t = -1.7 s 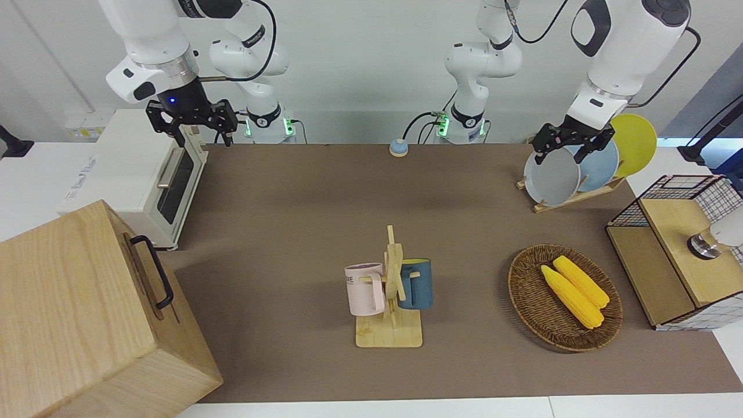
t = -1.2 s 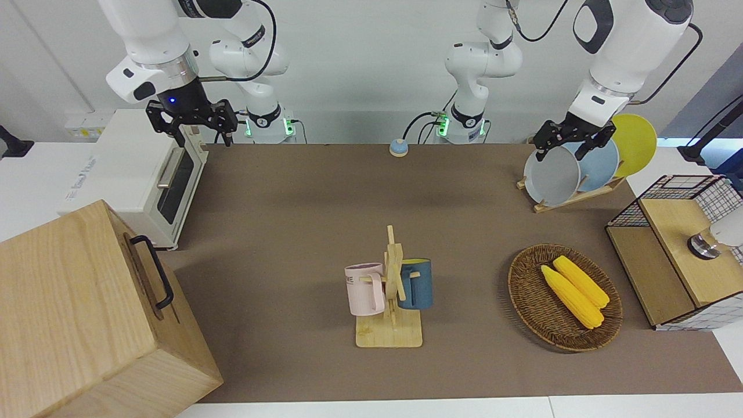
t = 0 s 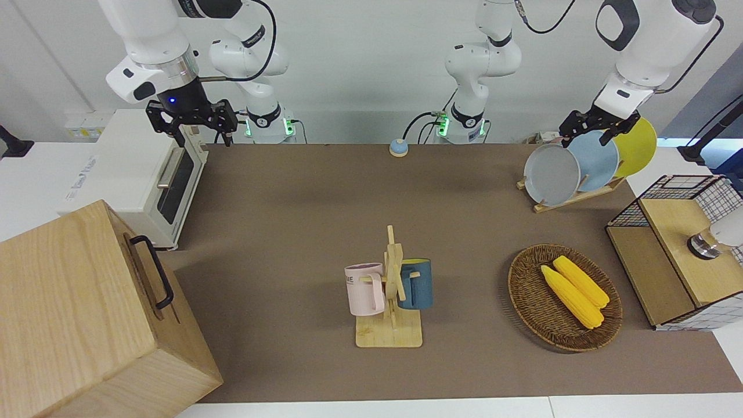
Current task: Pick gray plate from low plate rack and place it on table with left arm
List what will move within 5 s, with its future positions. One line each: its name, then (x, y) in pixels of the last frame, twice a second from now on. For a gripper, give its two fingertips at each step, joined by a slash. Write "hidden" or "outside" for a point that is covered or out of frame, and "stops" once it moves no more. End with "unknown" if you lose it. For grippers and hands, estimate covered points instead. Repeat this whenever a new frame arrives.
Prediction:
gray plate: (553, 176) (553, 176) (553, 176) (553, 176) (553, 176) (552, 176) (551, 175) (552, 169) (554, 155) (554, 145) (543, 142)
robot's left gripper: (568, 144)/(602, 142) (561, 150)/(594, 147) (561, 155)/(593, 151) (553, 163)/(583, 160) (552, 166)/(582, 163) (557, 168)/(573, 166) (563, 168)/(566, 168) (563, 166)/(566, 166) (570, 152)/(572, 151) (566, 132)/(570, 131) (540, 133)/(543, 132)

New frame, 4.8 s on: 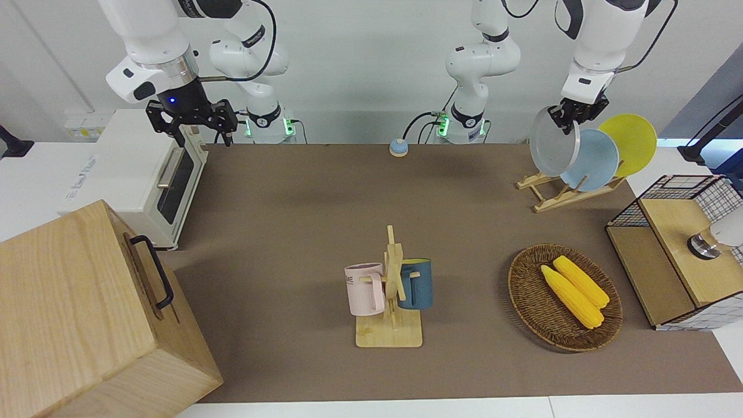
gray plate: (554, 142) (527, 142) (495, 143) (482, 162) (477, 172) (473, 177) (471, 183) (467, 190) stops
robot's left gripper: (552, 131)/(555, 130) (525, 134)/(527, 134) (505, 140)/(507, 140) (498, 158)/(500, 159) (490, 175)/(492, 176) (486, 181)/(487, 181) (484, 183)/(488, 184) (481, 179)/(500, 189) (490, 183)/(512, 192) (512, 169)/(540, 175) (541, 139)/(574, 141)

